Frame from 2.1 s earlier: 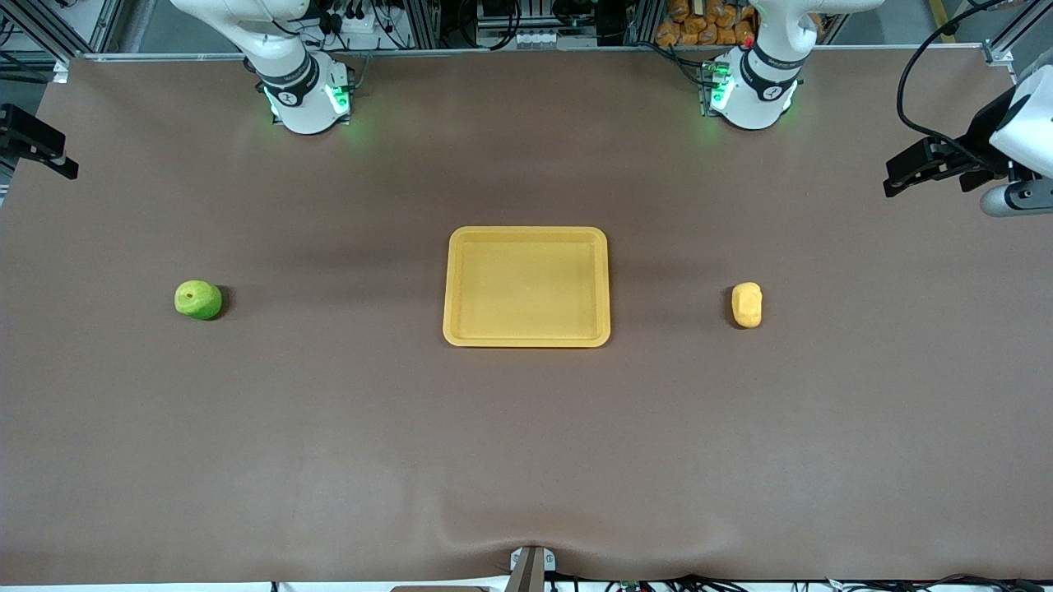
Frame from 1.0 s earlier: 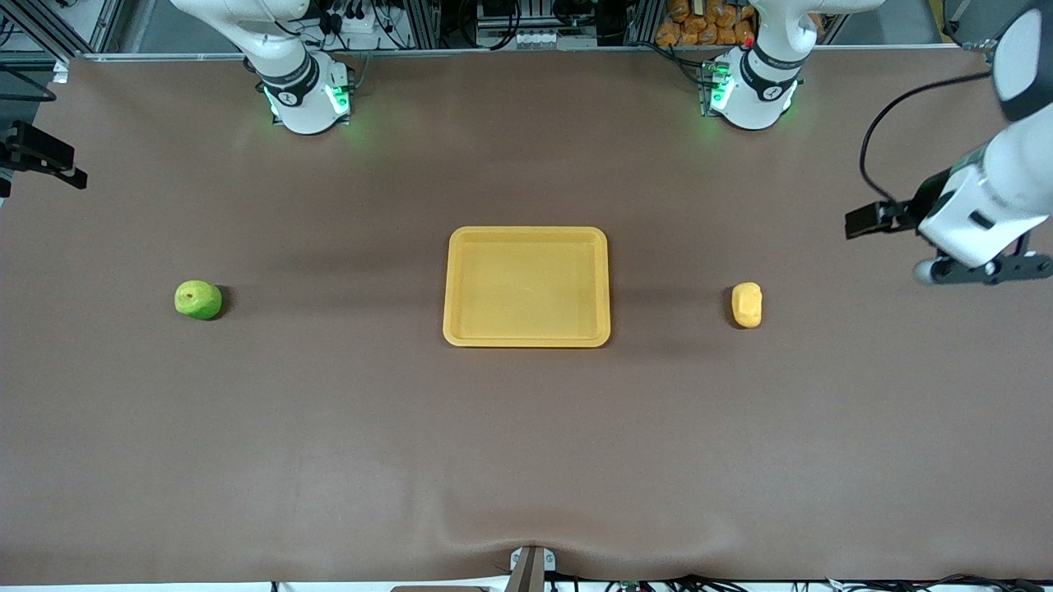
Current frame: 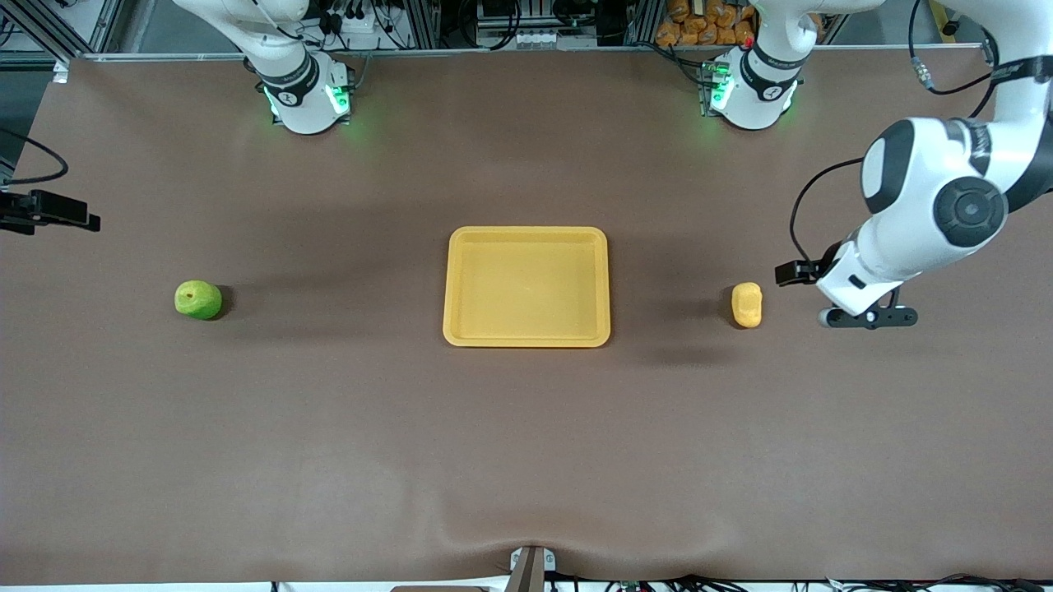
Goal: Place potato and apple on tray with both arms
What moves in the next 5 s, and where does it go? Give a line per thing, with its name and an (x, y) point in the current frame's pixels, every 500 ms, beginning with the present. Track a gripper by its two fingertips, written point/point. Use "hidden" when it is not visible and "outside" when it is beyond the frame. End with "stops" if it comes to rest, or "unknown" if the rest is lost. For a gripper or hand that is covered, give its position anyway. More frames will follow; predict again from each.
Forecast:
yellow potato: (747, 304) (747, 304) (747, 304) (748, 304) (748, 304) (731, 302) (714, 300) hidden hidden hidden hidden
robot's left gripper: (784, 283)/(835, 280) (747, 302)/(793, 302) (735, 304)/(774, 304) (732, 304)/(768, 305) (737, 307)/(763, 308) (739, 316)/(762, 317) (725, 316)/(750, 318) (663, 306)/(688, 307) (595, 293)/(619, 292) (570, 289)/(593, 287) (565, 284)/(588, 281)
robot's right gripper: (36, 228)/(97, 225) (49, 248)/(103, 248) (56, 262)/(108, 262) (70, 277)/(119, 279) (83, 290)/(130, 292) (104, 299)/(149, 301) (118, 299)/(161, 301) (129, 301)/(171, 304) (144, 302)/(184, 305) (160, 302)/(198, 305) (173, 301)/(210, 304)

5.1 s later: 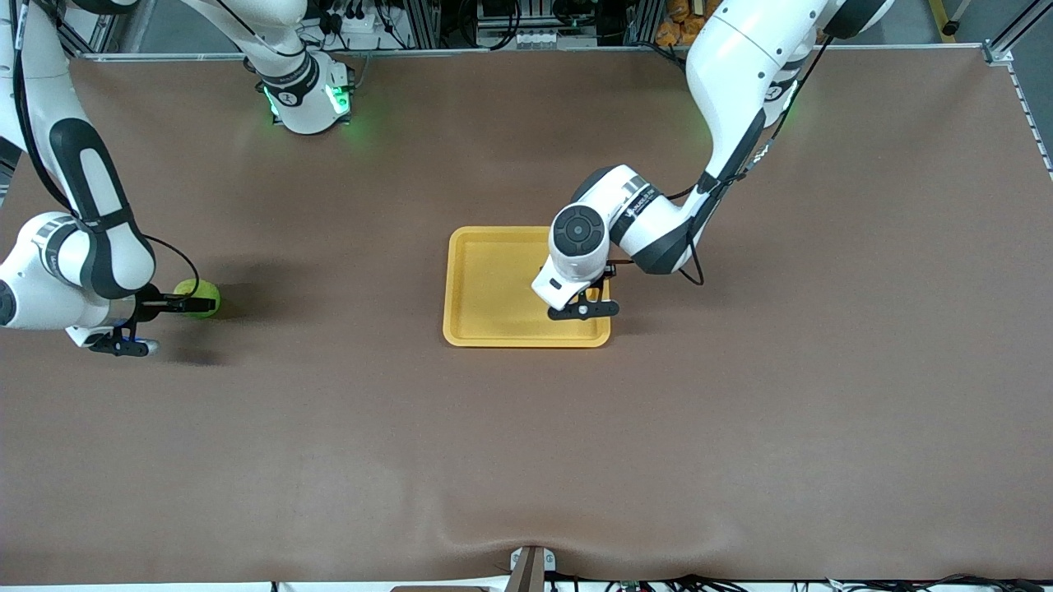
green apple: (197, 299) (197, 296) (191, 294) (200, 291) (238, 287) (277, 282) (315, 278) (372, 276) (424, 281) (452, 287) (471, 288)
robot's left gripper: (565, 283)/(588, 281) (570, 286)/(592, 284) (569, 283)/(603, 280) (586, 283)/(633, 276) (687, 282)/(744, 274) (766, 267)/(829, 254) (804, 269)/(867, 252) (825, 266)/(889, 248) (864, 243)/(931, 222) (898, 211)/(968, 196) (895, 185)/(965, 171)
robot's right gripper: (174, 301)/(210, 304) (181, 299)/(214, 299) (174, 300)/(209, 297) (183, 297)/(219, 293) (217, 291)/(255, 292) (259, 285)/(299, 289) (298, 280)/(337, 287) (346, 278)/(386, 290) (407, 278)/(446, 292) (434, 283)/(471, 298) (458, 282)/(492, 298)

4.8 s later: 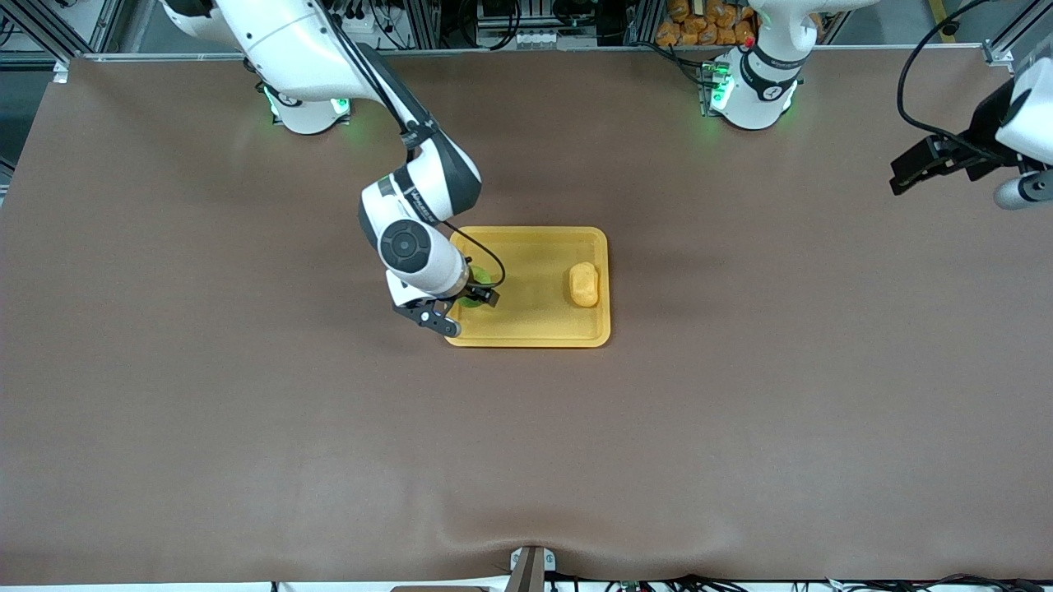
robot's left gripper: (901, 191)/(971, 176) (887, 181)/(954, 169) (884, 179)/(953, 169) (879, 181)/(946, 172) (869, 180)/(937, 172) (871, 180)/(939, 172) (877, 178)/(945, 170) stops
robot's right gripper: (452, 283)/(487, 298) (458, 282)/(492, 297) (457, 281)/(493, 299) (441, 277)/(480, 297) (415, 284)/(455, 308) (361, 269)/(403, 299) (293, 261)/(341, 290) (233, 265)/(288, 285) (149, 261)/(206, 279) (98, 233)/(158, 247) (53, 200)/(116, 209)

